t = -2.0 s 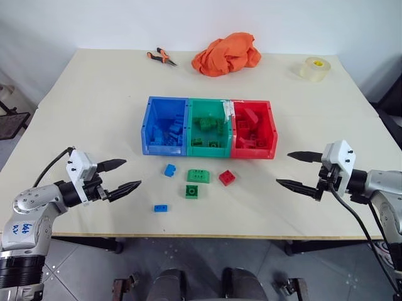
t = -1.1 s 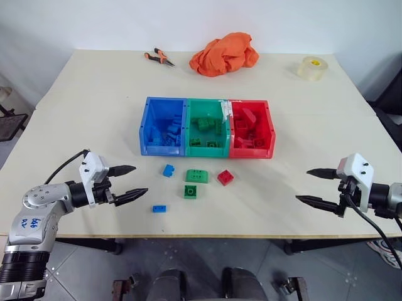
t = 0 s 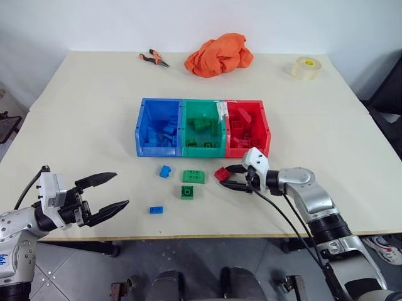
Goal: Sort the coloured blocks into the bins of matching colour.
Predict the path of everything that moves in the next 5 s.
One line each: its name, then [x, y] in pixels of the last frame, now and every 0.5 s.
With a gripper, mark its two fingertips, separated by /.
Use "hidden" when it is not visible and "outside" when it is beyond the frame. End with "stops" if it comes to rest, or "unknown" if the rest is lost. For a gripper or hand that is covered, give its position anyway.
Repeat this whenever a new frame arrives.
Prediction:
red square block: [222, 174] [227, 167] [250, 134] [254, 135] [253, 135] [254, 135] [252, 135] [250, 135] hidden hidden [250, 135]
small green square block: [187, 193] [188, 193] [188, 193] [191, 192] [190, 192] [191, 192] [189, 192] [185, 195] [195, 132] [200, 132] [200, 132]
left gripper: [117, 174]/[129, 201] [126, 164]/[138, 191] [131, 159]/[141, 185] [129, 162]/[140, 188] [129, 164]/[139, 191] [128, 174]/[139, 201] [127, 175]/[139, 203] [126, 172]/[139, 200] [126, 171]/[139, 198] [128, 166]/[141, 193] [121, 170]/[131, 197]
right gripper: [225, 168]/[219, 182] [233, 165]/[227, 176] [259, 113]/[241, 133] [266, 169]/[263, 197] [261, 171]/[260, 201] [205, 176]/[206, 204] [186, 182]/[188, 207] [184, 187]/[185, 202] [201, 125]/[199, 140] [207, 114]/[197, 139] [265, 172]/[263, 199]

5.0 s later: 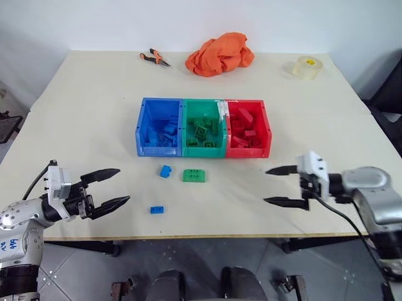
wide green curved block: [194, 176] [195, 176] [194, 176] [194, 177] [193, 180] [193, 178] [193, 174] [202, 142] [204, 136] [207, 137] [208, 137]
left gripper: [121, 170]/[131, 197] [121, 174]/[130, 201] [120, 177]/[131, 205] [119, 178]/[131, 205] [119, 176]/[131, 204] [119, 176]/[131, 203] [119, 176]/[132, 203] [120, 174]/[132, 200] [110, 181]/[124, 206] [106, 201]/[121, 227] [140, 198]/[154, 222]
right gripper: [265, 172]/[263, 199] [226, 166]/[221, 191] [200, 165]/[195, 189] [193, 165]/[191, 179] [195, 162]/[194, 168] [194, 167]/[191, 177] [193, 168]/[190, 181] [207, 127]/[195, 148] [236, 154]/[236, 181] [256, 159]/[257, 187] [252, 159]/[254, 187]

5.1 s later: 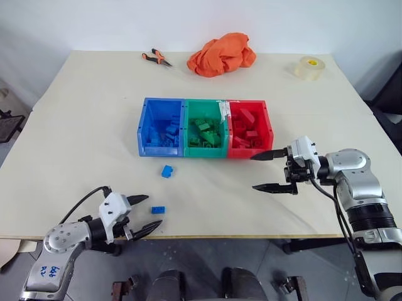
red square block: [252, 135] [255, 135] [256, 135] [258, 135] [257, 136] [256, 135] [256, 135] [257, 136] [261, 136] stops
small green square block: [203, 133] [206, 133] [207, 133] [209, 133] [207, 133] [206, 133] [207, 133] [207, 133] [211, 133] stops
wide green curved block: [208, 137] [211, 137] [212, 137] [214, 137] [213, 137] [212, 137] [212, 137] [213, 137] [217, 137] stops
blue rectangular block: [158, 210] [161, 208] [161, 142] [161, 118] [160, 132] [159, 134] [160, 134] [160, 134] [163, 134] hidden hidden
small blue notched block: [167, 171] [170, 171] [171, 170] [173, 169] [172, 170] [170, 170] [171, 170] [172, 170] [175, 163] [175, 132] [176, 128]
left gripper: [149, 196]/[163, 220] [163, 198]/[169, 211] [163, 139]/[170, 145] [161, 111]/[175, 119] [142, 136]/[158, 154] [122, 169]/[135, 193] [131, 180]/[143, 203] [170, 163]/[183, 181] [179, 157]/[187, 168] [176, 124]/[186, 134] [172, 108]/[191, 125]
right gripper: [250, 159]/[252, 187] [249, 161]/[250, 190] [252, 156]/[248, 184] [252, 158]/[246, 186] [264, 158]/[259, 185] [278, 157]/[274, 184] [283, 158]/[280, 185] [280, 159]/[277, 188] [279, 159]/[274, 187] [280, 156]/[274, 184] [280, 155]/[272, 183]

